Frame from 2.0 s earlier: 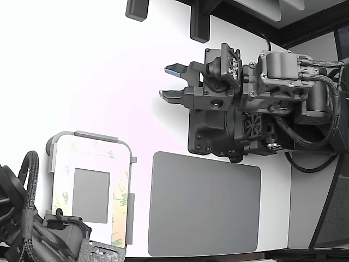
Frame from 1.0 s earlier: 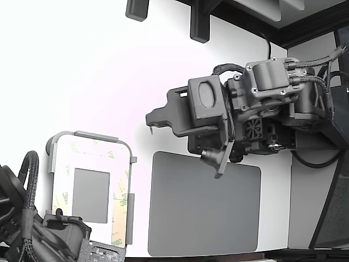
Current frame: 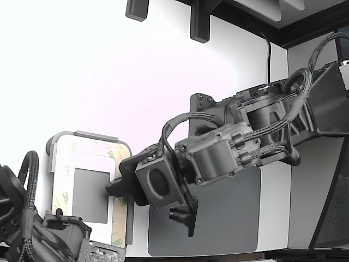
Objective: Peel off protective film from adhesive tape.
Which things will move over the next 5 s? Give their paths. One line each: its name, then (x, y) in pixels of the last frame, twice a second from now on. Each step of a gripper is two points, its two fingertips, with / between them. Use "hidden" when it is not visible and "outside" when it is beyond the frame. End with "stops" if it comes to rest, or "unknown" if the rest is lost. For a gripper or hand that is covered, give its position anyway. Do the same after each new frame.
right gripper: (106, 189)/(113, 190) (107, 209)/(113, 208) (104, 217)/(110, 214) (97, 221)/(104, 219) (96, 227)/(102, 224) (97, 232)/(104, 228) (97, 233)/(103, 230) (97, 234)/(103, 231) stops

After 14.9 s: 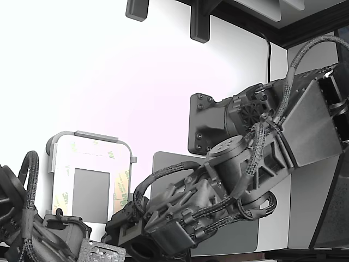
right gripper: (102, 240)/(107, 237) (103, 240)/(108, 237) (103, 240)/(108, 236) (105, 238)/(109, 236) (103, 236)/(107, 234) (102, 235)/(105, 233) (104, 236)/(107, 234) (103, 236)/(107, 234) (101, 232)/(105, 228) (115, 219)/(118, 211) (163, 178)/(161, 173)

